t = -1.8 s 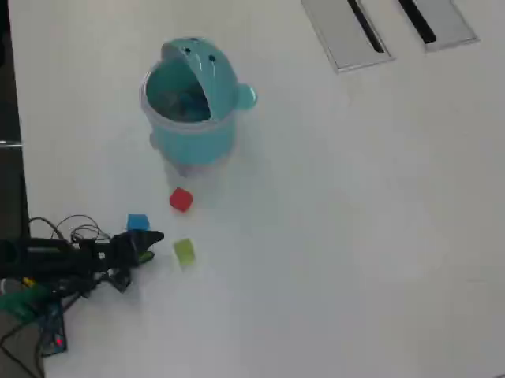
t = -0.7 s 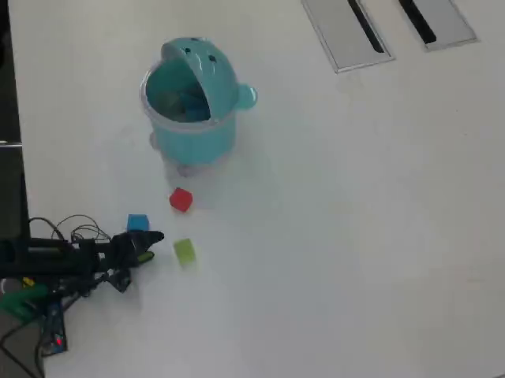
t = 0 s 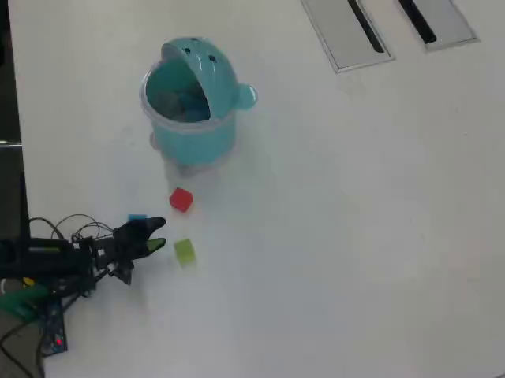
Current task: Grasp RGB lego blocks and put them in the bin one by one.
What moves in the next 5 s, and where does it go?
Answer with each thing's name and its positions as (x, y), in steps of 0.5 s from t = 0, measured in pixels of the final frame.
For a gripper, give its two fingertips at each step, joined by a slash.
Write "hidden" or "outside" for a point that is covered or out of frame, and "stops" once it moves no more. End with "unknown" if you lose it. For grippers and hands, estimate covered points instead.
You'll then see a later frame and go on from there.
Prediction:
gripper: (167, 223)/(165, 237) (156, 202)/(164, 217) (146, 187)/(158, 203) (157, 171)/(169, 188) (153, 162)/(165, 174) (150, 171)/(164, 180) (162, 183)/(175, 193) (173, 184)/(185, 193) (176, 187)/(189, 196) (175, 192)/(189, 201) (177, 194)/(186, 200)

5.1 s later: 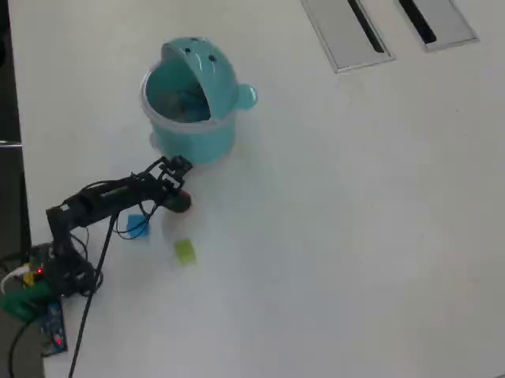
red block: (181, 200) (177, 184) (170, 173) (156, 153) (152, 108) (162, 94) (172, 91) (173, 94) (204, 114) stops
gripper: (177, 194)/(186, 200) (176, 180)/(185, 186) (167, 166)/(176, 173) (152, 150)/(162, 157) (148, 110)/(159, 117) (157, 85)/(168, 92) (169, 81)/(180, 88) (170, 87)/(180, 92) (167, 84)/(178, 89) (165, 114)/(177, 121) (173, 170)/(183, 185)

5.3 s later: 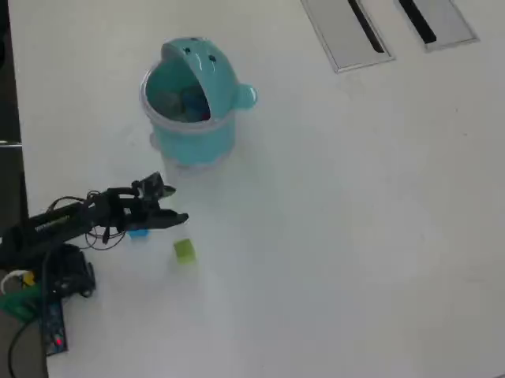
green block: (185, 251) (185, 251) (185, 251) (185, 251) (185, 248) (189, 231) (192, 214) (186, 187) (166, 145) (147, 104) (153, 82)
gripper: (179, 190)/(186, 206) (178, 214)/(184, 231) (180, 228)/(185, 245) (185, 237)/(189, 254) (185, 242)/(188, 258) (192, 247)/(194, 259) (197, 231)/(199, 243) (192, 178)/(198, 190) (166, 130)/(176, 141) (140, 92)/(152, 100) (154, 64)/(166, 71)

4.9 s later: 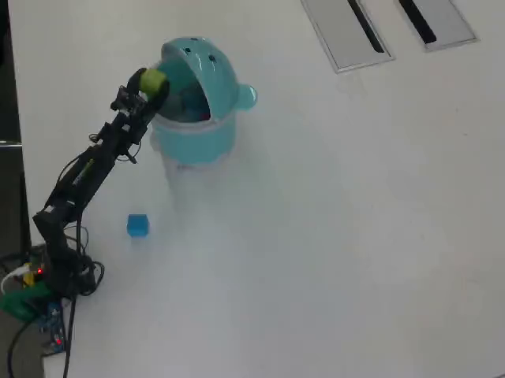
gripper: (150, 67)/(163, 74) (169, 70)/(184, 78) (155, 98)/(170, 106) (141, 136)/(156, 144) (138, 148)/(153, 157) (158, 197)/(168, 211) (147, 214)/(156, 228) (141, 215)/(151, 229) (138, 211)/(149, 225) (137, 210)/(149, 223) (132, 210)/(144, 223)

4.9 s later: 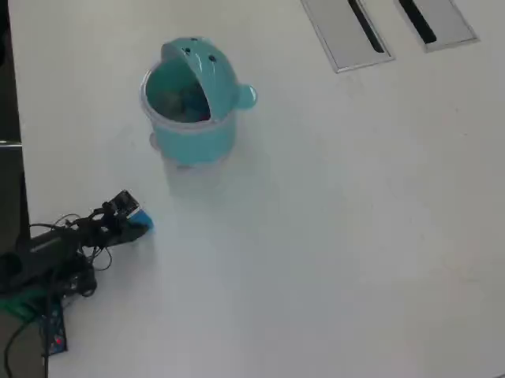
blue block: (140, 220) (140, 220) (140, 219) (140, 219) (146, 183) (156, 144) (156, 96) (172, 94) (183, 99) (192, 110) (193, 112)
gripper: (133, 207)/(145, 220) (133, 207)/(145, 220) (136, 207)/(147, 219) (139, 211)/(147, 219) (142, 179)/(150, 189) (152, 135)/(162, 146) (146, 92)/(158, 99) (171, 84)/(182, 91) (172, 82)/(185, 89) (168, 89)/(183, 97) (148, 103)/(163, 111)

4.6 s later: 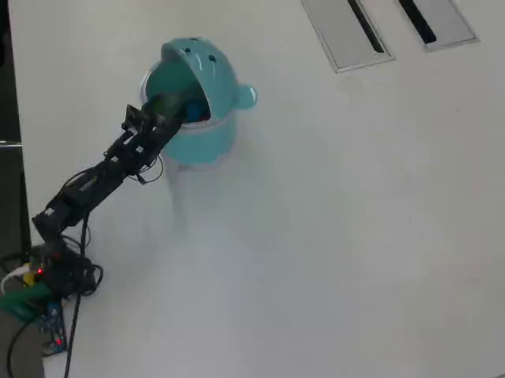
gripper: (166, 93)/(181, 101) (145, 106)/(160, 114) (129, 116)/(144, 125) (131, 136)/(147, 148) (156, 160)/(169, 178) (161, 176)/(172, 195) (161, 198)/(169, 216) (158, 205)/(166, 223) (162, 214)/(168, 232) (171, 242)/(165, 256) (167, 247)/(158, 260)

